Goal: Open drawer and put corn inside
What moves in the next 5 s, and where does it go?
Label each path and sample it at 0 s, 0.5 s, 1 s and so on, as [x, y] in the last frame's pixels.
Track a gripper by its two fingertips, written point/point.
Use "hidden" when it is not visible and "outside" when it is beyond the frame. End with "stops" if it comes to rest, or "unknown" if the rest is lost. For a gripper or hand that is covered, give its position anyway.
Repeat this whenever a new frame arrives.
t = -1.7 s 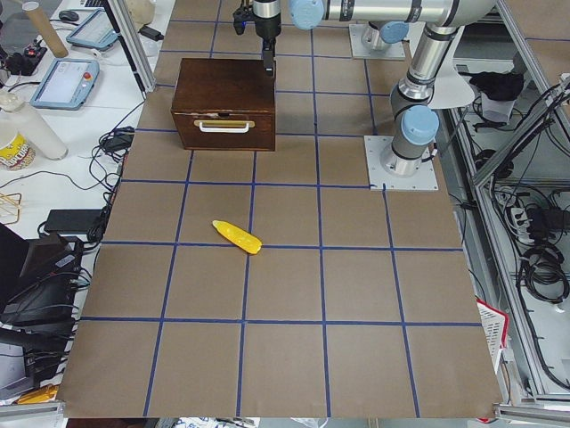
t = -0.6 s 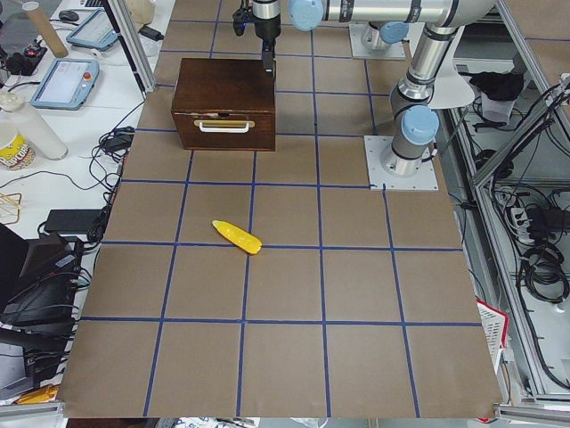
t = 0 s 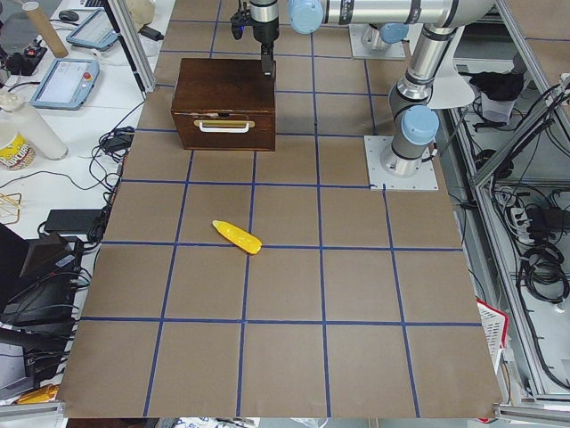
robot's left gripper: [269, 80]/[270, 62] [268, 80]/[270, 62] [266, 83]/[267, 65] [254, 96]/[252, 76] [237, 120]/[235, 96] [222, 144]/[223, 119] [220, 151]/[222, 126] [219, 148]/[221, 123] [220, 149]/[222, 124] stops

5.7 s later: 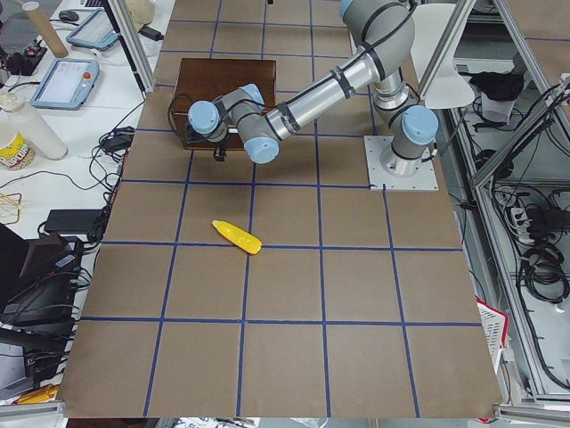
wooden drawer with white handle: [224, 119] [224, 119] [224, 120] [224, 121] [224, 121] [224, 122] [224, 125] [224, 127] [224, 130] [224, 133] [224, 136]
robot's left gripper: [225, 153]/[227, 129] [224, 154]/[227, 130] [223, 155]/[226, 131] [223, 157]/[227, 133] [223, 158]/[227, 134] [222, 159]/[226, 135] [217, 162]/[222, 138] [216, 163]/[221, 139] [216, 169]/[221, 145] [216, 174]/[221, 150] [217, 178]/[222, 154]

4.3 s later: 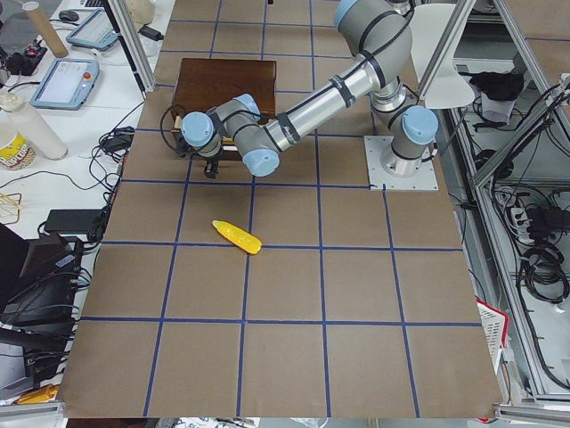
robot's left gripper: [216, 172]/[221, 147] [216, 177]/[222, 152] [217, 182]/[223, 157] [216, 185]/[223, 161] [216, 184]/[223, 160] [216, 192]/[223, 166] [226, 218]/[237, 193] [231, 238]/[246, 216] [235, 243]/[251, 223] [236, 246]/[252, 227] [238, 247]/[250, 232]

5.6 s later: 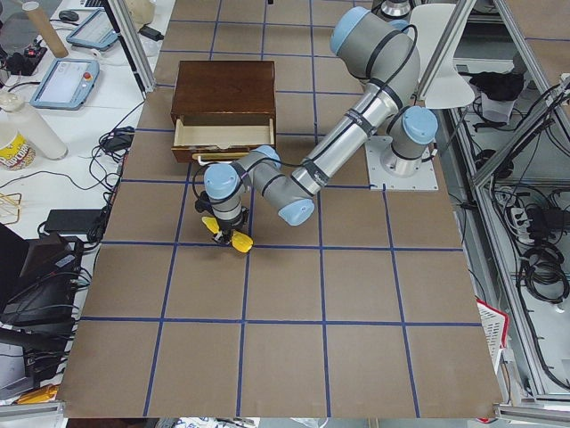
yellow corn cob: [228, 235] [215, 205] [210, 176] [210, 147] [211, 121] [215, 131] [216, 136] stops
robot's left gripper: [232, 243]/[240, 234] [219, 216]/[225, 208] [215, 166]/[219, 159] [219, 131]/[221, 125] [220, 127]/[221, 121] [225, 137]/[225, 131] [224, 138]/[225, 128] [222, 136]/[224, 114] [224, 114]/[224, 91] [235, 86]/[235, 66] [254, 76]/[254, 58]

